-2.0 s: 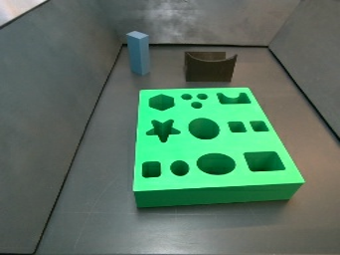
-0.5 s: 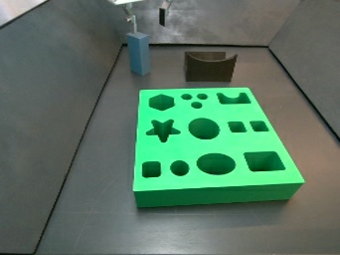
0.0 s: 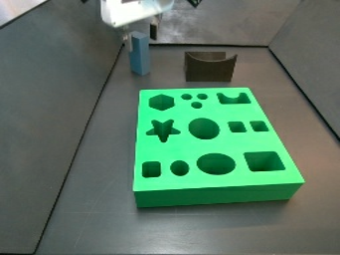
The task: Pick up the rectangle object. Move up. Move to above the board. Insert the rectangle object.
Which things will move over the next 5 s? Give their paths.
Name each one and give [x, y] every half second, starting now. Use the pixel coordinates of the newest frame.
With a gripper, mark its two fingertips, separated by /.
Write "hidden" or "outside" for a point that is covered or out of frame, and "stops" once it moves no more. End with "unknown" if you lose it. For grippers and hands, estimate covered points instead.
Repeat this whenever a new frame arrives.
blue rectangular block: [139, 53] [141, 53] [141, 52] [141, 50] [139, 38] [138, 15] [137, 0] [138, 0] hidden hidden hidden
gripper: [153, 42]/[132, 51] [148, 50]/[139, 54] [149, 48]/[139, 52] [147, 49]/[138, 54] [147, 33]/[137, 38] [145, 11]/[135, 14] outside outside outside outside outside

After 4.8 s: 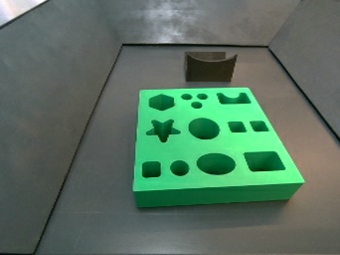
blue rectangular block: hidden hidden hidden [227, 6] [248, 22] [268, 37] [281, 54] [292, 71] [301, 93] [305, 104] [306, 105]
gripper: outside outside outside outside [264, 2]/outside [281, 34]/[250, 22] [295, 50]/[267, 36] [297, 75]/[277, 59] [304, 110]/[287, 91] [304, 128]/[289, 108] [310, 118]/[294, 98]

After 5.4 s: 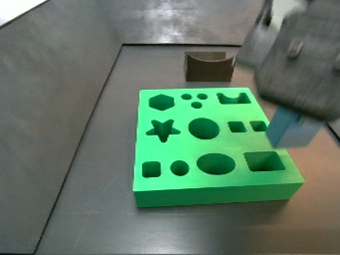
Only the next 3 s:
blue rectangular block: [306, 106] [296, 121] [287, 132] [280, 138] [280, 138] [279, 140] [273, 150]
gripper: [308, 122]/[293, 102] [301, 139]/[287, 118] [287, 142]/[274, 121] [281, 148]/[269, 127] [281, 148]/[269, 127] [282, 148]/[270, 127] [272, 161]/[262, 139]

